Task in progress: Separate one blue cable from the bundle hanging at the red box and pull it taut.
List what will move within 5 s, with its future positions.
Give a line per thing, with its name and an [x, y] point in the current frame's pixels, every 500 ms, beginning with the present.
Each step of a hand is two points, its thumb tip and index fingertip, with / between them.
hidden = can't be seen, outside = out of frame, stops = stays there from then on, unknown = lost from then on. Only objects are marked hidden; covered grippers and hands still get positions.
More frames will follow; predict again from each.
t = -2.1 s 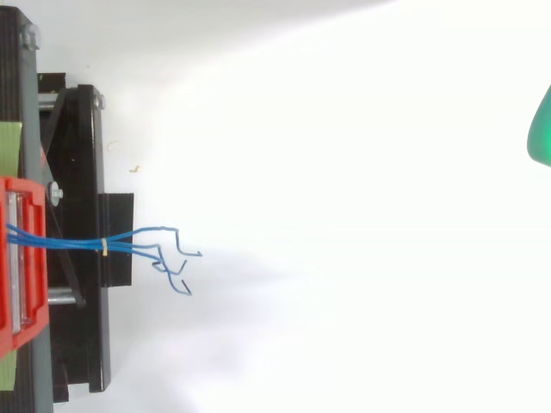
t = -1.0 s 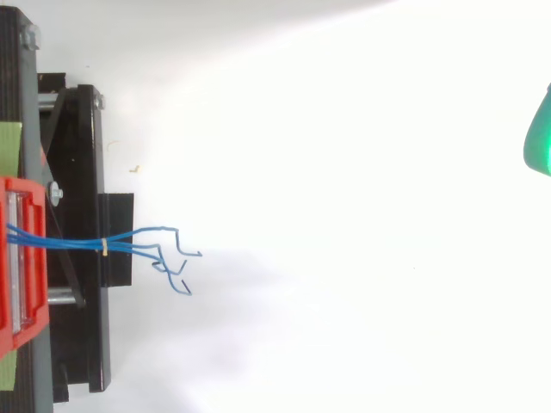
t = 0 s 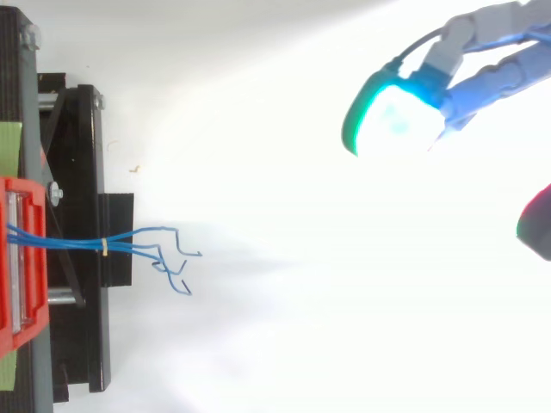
robot hand with glowing fingertips: [523, 226]/[368, 154] [437, 227]/[317, 160] [367, 219]/[276, 157] [319, 199]/[251, 139] [277, 220]/[214, 160] [234, 241]/[178, 181] [191, 262]/[141, 202] [163, 272]/[118, 220] [152, 291]/[106, 237] [149, 315]/[100, 263] [147, 314]/[104, 271]

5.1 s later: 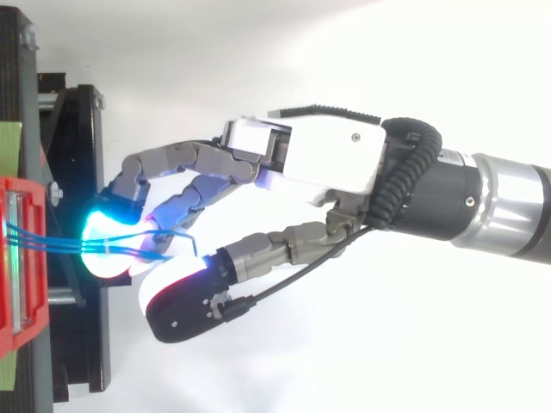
blue cable: [121, 237] [127, 232] [133, 226] [135, 225] [135, 227] [135, 231] [136, 238] [137, 245] [136, 249] [135, 253] [134, 256]
blue cable: [121, 250] [130, 244] [138, 238] [138, 237] [138, 240] [139, 244] [138, 250] [138, 256] [136, 263] [134, 269] [132, 276]
blue cable: [125, 253] [136, 247] [148, 241] [148, 241] [148, 243] [148, 248] [146, 254] [145, 261] [142, 268] [140, 274] [137, 281]
robot hand with glowing fingertips: [147, 312]/[105, 272] [146, 297]/[111, 270] [144, 281]/[116, 267] [141, 283]/[118, 267] [139, 284]/[122, 270] [137, 281]/[127, 274] [136, 284]/[127, 280] [136, 286]/[126, 286] [142, 301]/[127, 291] [150, 318]/[129, 295] [158, 336]/[131, 299]

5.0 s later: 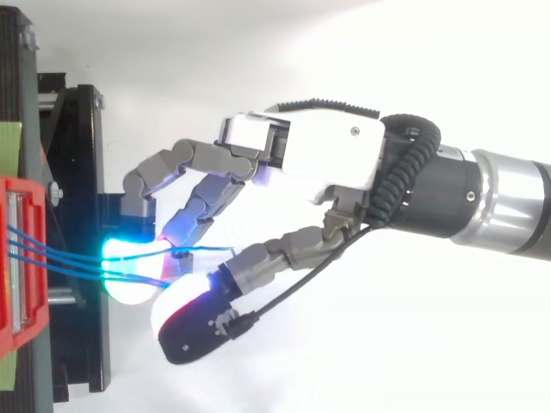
blue cable: [134, 256] [133, 256] [134, 255] [135, 253] [135, 253] [135, 248] [135, 239] [139, 230] stops
blue cable: [132, 276] [134, 276] [143, 274] [148, 278] [147, 277] [147, 270] [147, 265] [139, 251] [138, 251] [126, 260] [107, 275]
blue cable: [137, 281] [145, 281] [156, 280] [159, 287] [157, 287] [155, 283] [153, 282] [148, 277] stops
robot hand with glowing fingertips: [158, 336]/[131, 299] [152, 327]/[131, 299] [149, 317]/[142, 299] [154, 320]/[150, 299] [155, 318]/[153, 298] [156, 311]/[156, 292] [158, 305]/[159, 283] [198, 309]/[173, 268] [178, 277]/[172, 264] [181, 281]/[171, 262] [201, 310]/[170, 262]

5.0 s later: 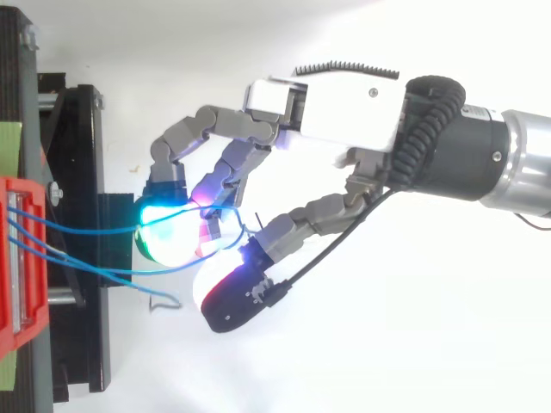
blue cable: [139, 226] [139, 226] [140, 224] [141, 221] [144, 215] [146, 209] [152, 201] [163, 191] [174, 181] [180, 179] [181, 184]
blue cable: [107, 275] [108, 277] [105, 276] [103, 276] [104, 271] [105, 266] [105, 263] stops
blue cable: [148, 273] [149, 270] [149, 266] [150, 264] [152, 261] [153, 259] [155, 255] [158, 249] [162, 245] [166, 244] [167, 244]
robot hand with glowing fingertips: [201, 310]/[170, 262] [174, 270]/[167, 260] [174, 266]/[165, 257] [176, 267]/[164, 254] [177, 261]/[164, 248] [178, 256]/[163, 242] [175, 248]/[162, 236] [169, 237]/[159, 230] [168, 225]/[160, 227] [169, 214]/[167, 227] [163, 203]/[169, 228]

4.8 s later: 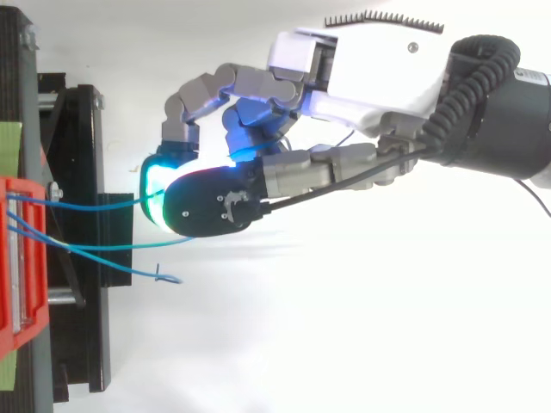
blue cable: [181, 182] [181, 187] [180, 174] [180, 170] [182, 177] [183, 184] [186, 186] [186, 189] [188, 190] [189, 192] [187, 195]
robot hand with glowing fingertips: [164, 207]/[169, 227] [163, 197]/[171, 230] [165, 193]/[168, 215] [168, 195]/[167, 203] [171, 199]/[169, 200] [174, 202]/[171, 198] [173, 214]/[171, 210] [178, 230]/[174, 219] [174, 217]/[175, 219] [180, 230]/[178, 220] [171, 191]/[180, 216]

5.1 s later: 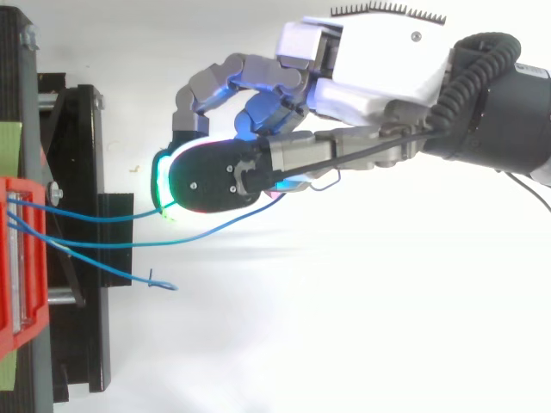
blue cable: [186, 196] [187, 202] [191, 197] [193, 197] [194, 199] [189, 203] [185, 214] stops
blue cable: [100, 266] [100, 266] [100, 266] [100, 266] [99, 268] [96, 274] [87, 273] stops
blue cable: [170, 244] [170, 244] [169, 245] [169, 245] [168, 247] [162, 255] [116, 276] stops
robot hand with glowing fingertips: [169, 181]/[181, 215] [178, 219]/[181, 219] [180, 221]/[183, 222] [178, 226]/[186, 225] [178, 228]/[186, 227] [181, 231]/[187, 230] [192, 236]/[193, 233] [200, 243]/[196, 233] [206, 246]/[198, 234] [190, 206]/[201, 233] [189, 212]/[201, 233]

